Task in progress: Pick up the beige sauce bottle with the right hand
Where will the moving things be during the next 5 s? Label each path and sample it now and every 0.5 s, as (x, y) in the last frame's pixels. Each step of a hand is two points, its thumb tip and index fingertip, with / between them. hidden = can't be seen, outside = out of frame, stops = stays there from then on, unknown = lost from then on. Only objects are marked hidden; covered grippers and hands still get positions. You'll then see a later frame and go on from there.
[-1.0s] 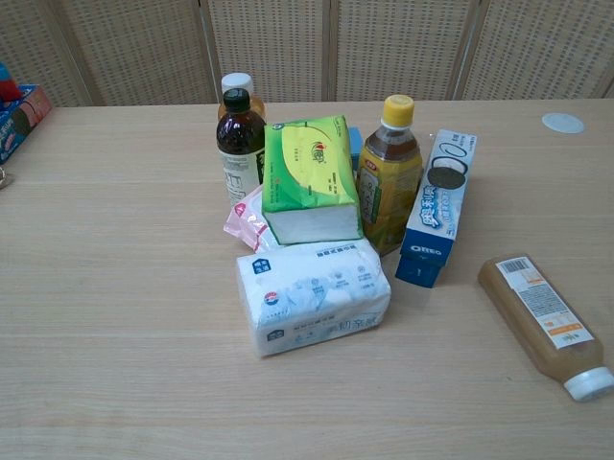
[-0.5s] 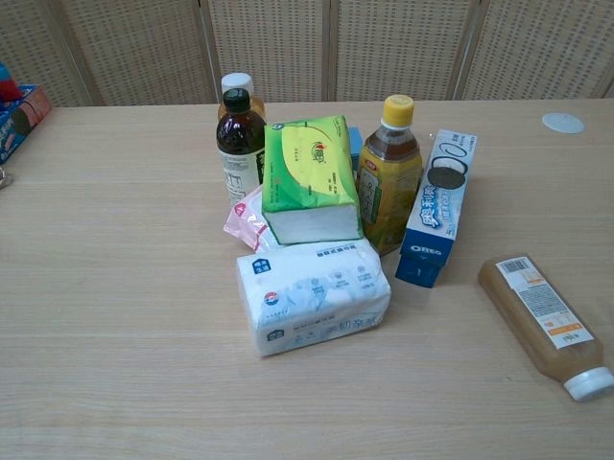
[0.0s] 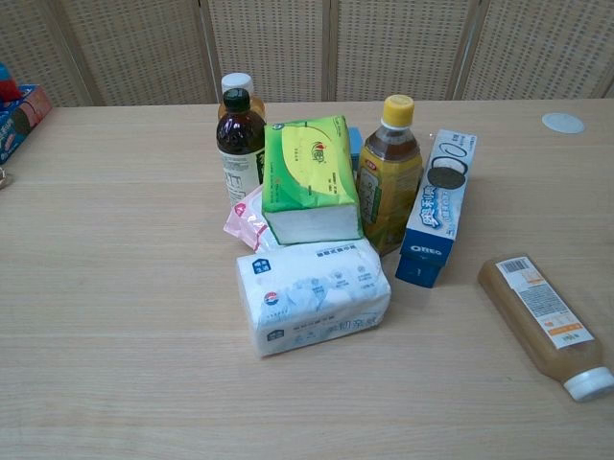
beige sauce bottle: (544, 323) (544, 323) (544, 323) (544, 323) (544, 323) (544, 323) (548, 308) (552, 295) (553, 294) (553, 294) (552, 279)
right robot hand: outside (612, 303)/(576, 172) (579, 316)/(545, 194) (571, 335)/(536, 210) (565, 349)/(531, 223) (566, 360)/(529, 233) (585, 343)/(551, 223) (612, 302)/(601, 181) (597, 329)/(567, 206) (588, 328)/(559, 213) (591, 307)/(567, 199)

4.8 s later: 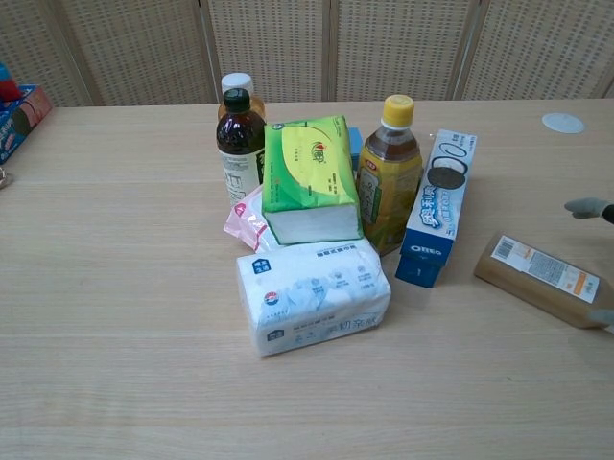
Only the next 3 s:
beige sauce bottle: (552, 285) (553, 269) (553, 269) (553, 275) (559, 271) (586, 227) (609, 148)
right robot hand: (589, 315)/(565, 205) (593, 294)/(570, 189) (553, 305)/(529, 199) (550, 301)/(531, 218) (555, 292)/(543, 229) (592, 247)/(585, 193) outside

